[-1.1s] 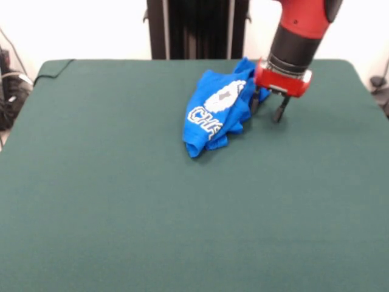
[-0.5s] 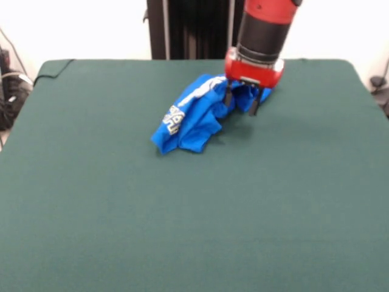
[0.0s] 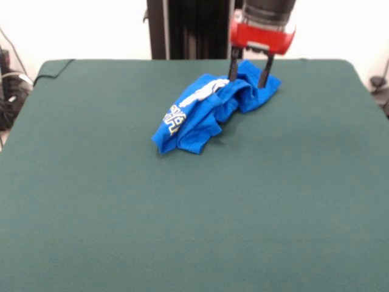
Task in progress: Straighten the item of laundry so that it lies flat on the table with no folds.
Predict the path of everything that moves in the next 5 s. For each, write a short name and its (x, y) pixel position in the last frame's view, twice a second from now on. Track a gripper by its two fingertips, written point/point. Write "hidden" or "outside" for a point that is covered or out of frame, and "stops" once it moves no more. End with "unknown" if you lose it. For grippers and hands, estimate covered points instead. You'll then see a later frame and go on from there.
blue printed T-shirt: (213, 105) (213, 105) (213, 105) (212, 105) (209, 105) (188, 99) (186, 103) stops
gripper: (258, 86)/(237, 81) (264, 65)/(241, 60) (266, 82)/(245, 77) (262, 117)/(242, 113) (242, 123)/(223, 119) (198, 104)/(180, 95) (178, 74)/(160, 60) (178, 80)/(161, 66) (178, 108)/(160, 95) (185, 115)/(167, 103) (186, 114)/(168, 101)

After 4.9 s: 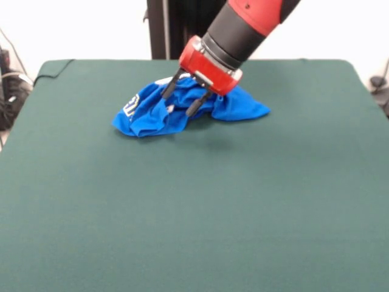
blue printed T-shirt: (186, 103) (186, 103) (186, 103) (184, 102) (182, 100) (181, 100) (181, 99) (190, 54) (190, 17) (152, 34) (129, 63)
gripper: (186, 112)/(168, 99) (185, 117)/(168, 104) (182, 115)/(166, 102) (177, 103)/(161, 90) (172, 96)/(157, 83) (168, 105)/(156, 95) (166, 99)/(165, 98) (179, 49)/(179, 49) outside (141, 14)/(140, 13) (124, 43)/(123, 42)

